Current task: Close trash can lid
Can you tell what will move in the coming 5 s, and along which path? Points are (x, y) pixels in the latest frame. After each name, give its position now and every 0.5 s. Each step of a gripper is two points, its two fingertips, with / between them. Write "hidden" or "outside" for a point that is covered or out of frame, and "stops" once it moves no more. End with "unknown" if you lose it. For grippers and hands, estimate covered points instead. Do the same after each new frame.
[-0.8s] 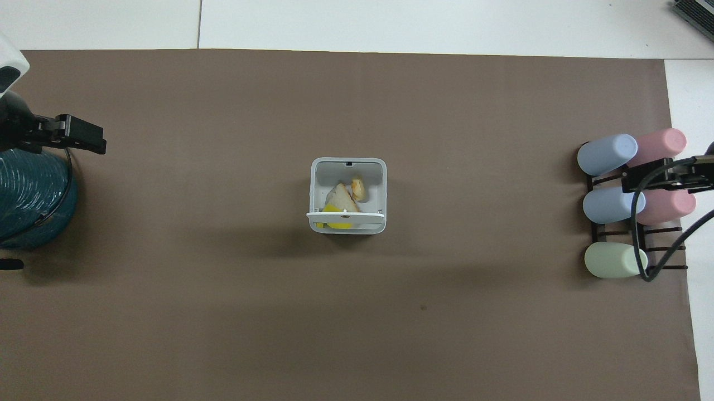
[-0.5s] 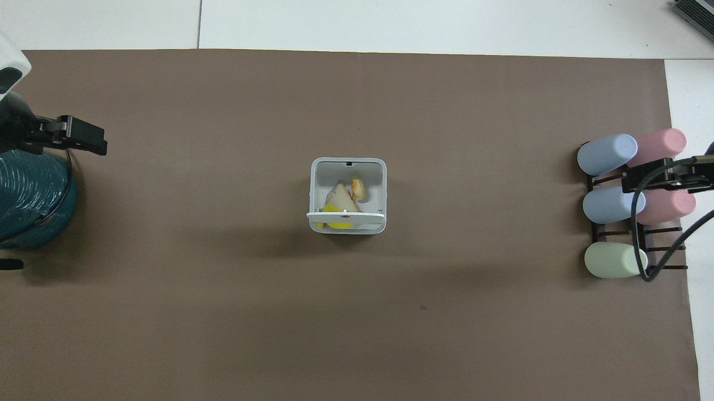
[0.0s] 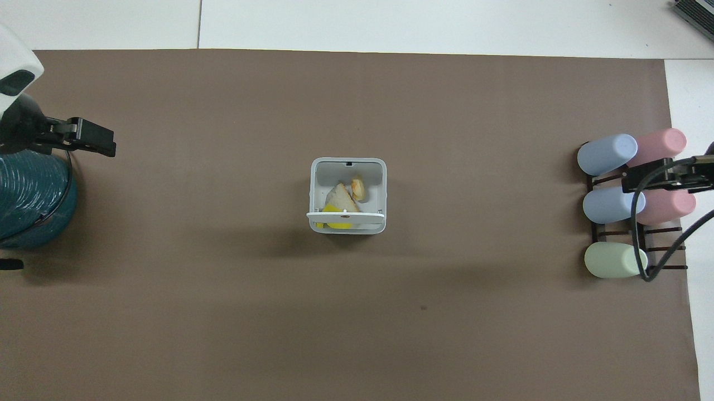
white trash can lid: (347, 218) (347, 218) (347, 218) (347, 218) (347, 213) (347, 201) (348, 196) stops
robot's left gripper: (107, 147)/(46, 145) (166, 159)/(123, 158) (214, 194)/(213, 194) (280, 214)/(280, 214) (326, 216)/(326, 216) (335, 181)/(335, 181) (339, 170)/(339, 170) (346, 170)/(345, 170) (346, 171)/(346, 171) (345, 170)/(345, 170) (264, 130)/(264, 130)

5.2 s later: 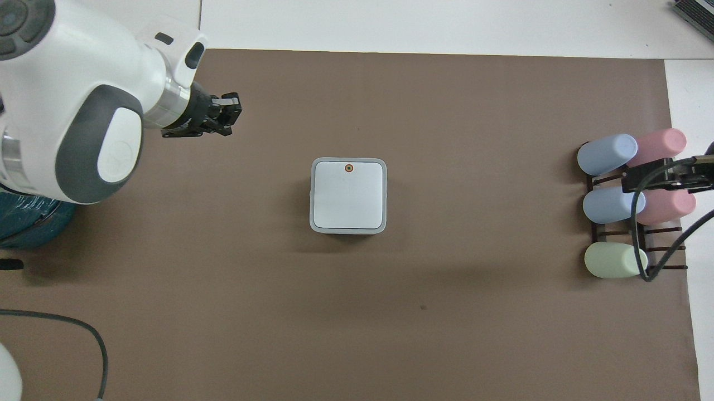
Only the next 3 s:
robot's left gripper: (226, 125)/(226, 126) (132, 134)/(126, 135) (107, 151)/(61, 153) (93, 153)/(27, 151) (85, 148)/(18, 145) (81, 141)/(14, 138) (61, 142)/outside

